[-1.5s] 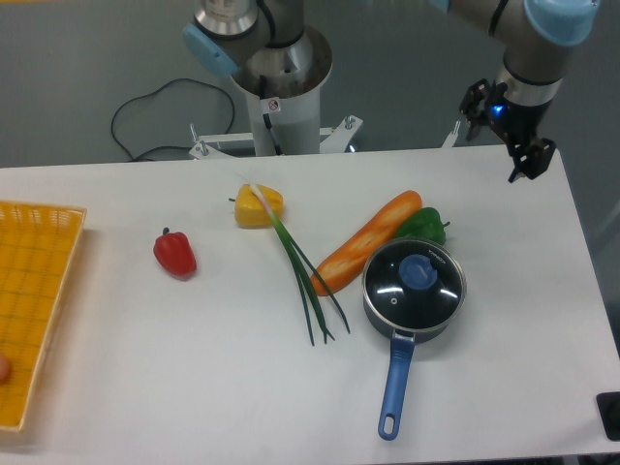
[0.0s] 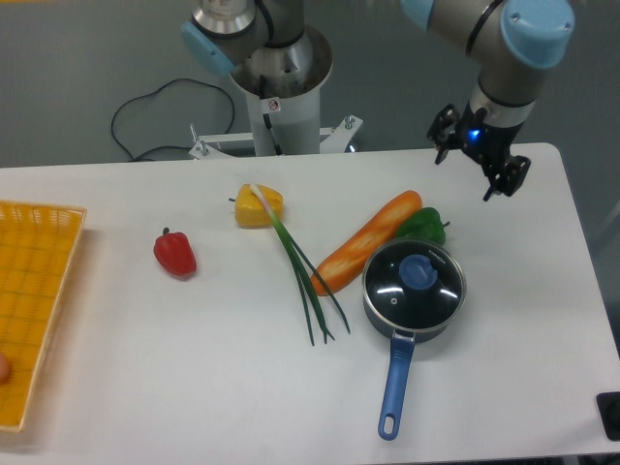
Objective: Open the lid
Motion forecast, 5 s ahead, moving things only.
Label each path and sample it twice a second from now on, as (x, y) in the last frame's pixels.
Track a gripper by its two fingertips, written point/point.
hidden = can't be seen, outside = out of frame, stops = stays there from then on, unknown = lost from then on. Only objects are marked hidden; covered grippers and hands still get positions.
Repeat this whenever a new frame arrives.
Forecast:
gripper: (487, 194)/(442, 160) (470, 208)/(425, 175) (465, 216)/(416, 188) (454, 243)/(400, 222) (452, 246)/(398, 231) (459, 255)/(411, 225) (445, 252)/(401, 220) (448, 249)/(400, 221) (444, 253)/(402, 219) (443, 267)/(407, 229) (427, 278)/(396, 236)

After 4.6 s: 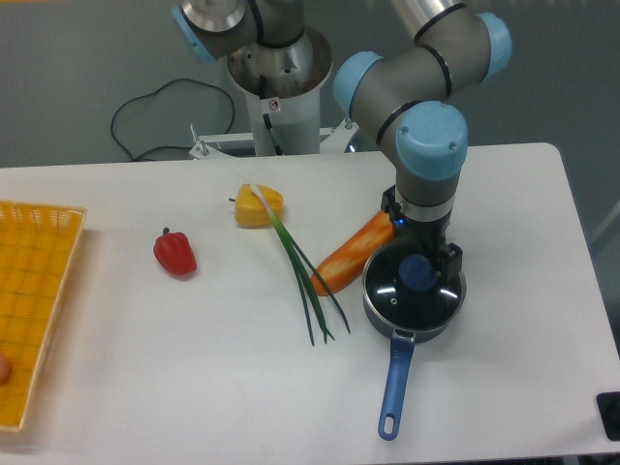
glass lid with blue knob: (414, 285) (414, 285) (414, 285) (414, 285) (414, 285) (414, 285) (413, 284) (413, 282) (415, 280) (422, 271) (447, 248)
gripper: (436, 273)/(400, 233) (424, 279)/(393, 237) (416, 294)/(388, 251) (425, 297)/(395, 253) (429, 294)/(398, 252) (427, 293)/(396, 251) (433, 291)/(402, 249) (427, 286)/(405, 258) (427, 285)/(406, 258) (433, 279)/(411, 251) (462, 251)/(440, 224)

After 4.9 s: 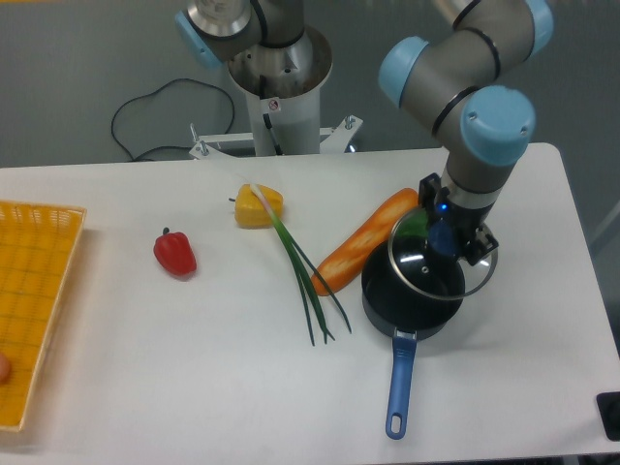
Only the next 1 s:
glass lid with blue knob: (443, 252) (464, 235) (487, 219)
gripper: (458, 256)/(434, 229) (478, 241)/(456, 213) (502, 223)/(481, 196)

